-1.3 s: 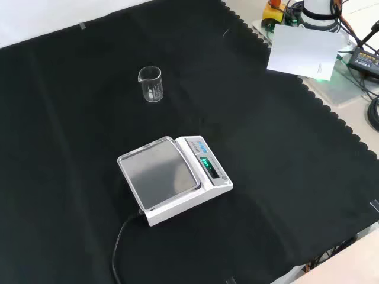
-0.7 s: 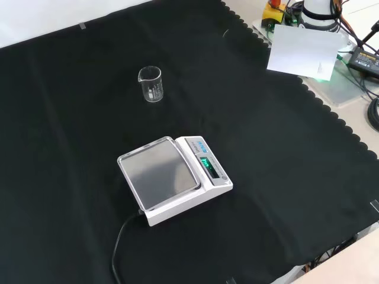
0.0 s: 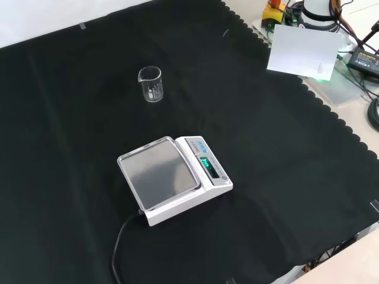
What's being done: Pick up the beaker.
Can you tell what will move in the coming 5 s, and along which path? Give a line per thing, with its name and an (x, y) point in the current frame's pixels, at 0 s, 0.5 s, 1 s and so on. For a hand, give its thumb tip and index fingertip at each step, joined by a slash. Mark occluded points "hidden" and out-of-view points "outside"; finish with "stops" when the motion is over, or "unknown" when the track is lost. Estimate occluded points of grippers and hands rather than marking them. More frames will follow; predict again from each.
white robot hand: outside (186, 20)/(136, 10) (174, 27)/(123, 10) (171, 37)/(120, 21) (172, 56)/(123, 45) (174, 75)/(127, 70) (169, 85)/(123, 81) (163, 90)/(119, 86) (163, 90)/(126, 87) (164, 89)/(136, 87) (163, 85)/(138, 83)

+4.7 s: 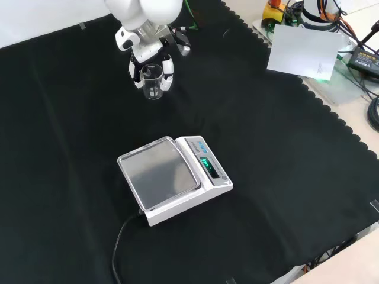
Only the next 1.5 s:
clear glass beaker: (152, 82) (150, 76) (147, 61) (148, 73)
white robot hand: (164, 88)/(140, 86) (162, 82)/(137, 80) (162, 69)/(133, 66) (165, 81)/(131, 79)

